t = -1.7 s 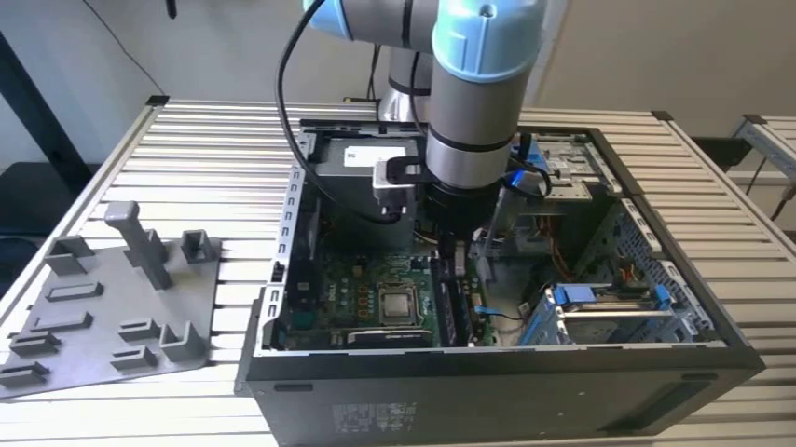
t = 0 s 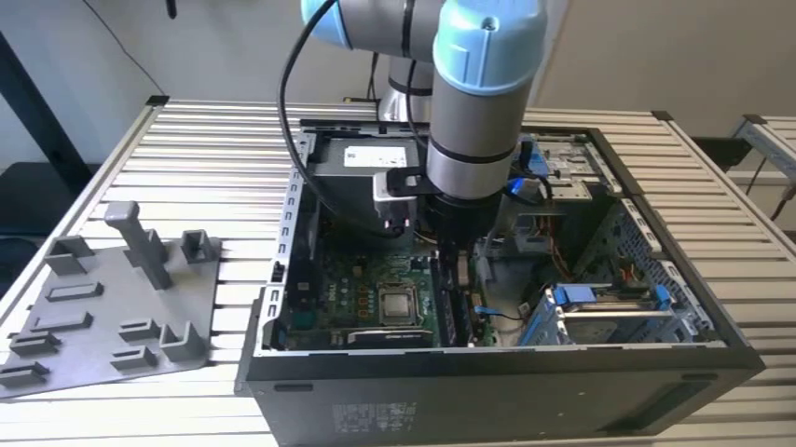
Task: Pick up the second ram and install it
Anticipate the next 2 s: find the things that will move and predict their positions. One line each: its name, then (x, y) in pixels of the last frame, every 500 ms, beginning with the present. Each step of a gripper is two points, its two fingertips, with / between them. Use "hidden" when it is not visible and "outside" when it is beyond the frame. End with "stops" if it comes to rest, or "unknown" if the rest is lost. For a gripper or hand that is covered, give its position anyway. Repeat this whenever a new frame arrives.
black RAM stick: (456, 304) (458, 297) (460, 290) (462, 282) (464, 275)
gripper: (448, 285)/(448, 285) (448, 289)/(448, 289) (449, 281)/(449, 282) (452, 270)/(452, 271) (454, 260)/(455, 261)

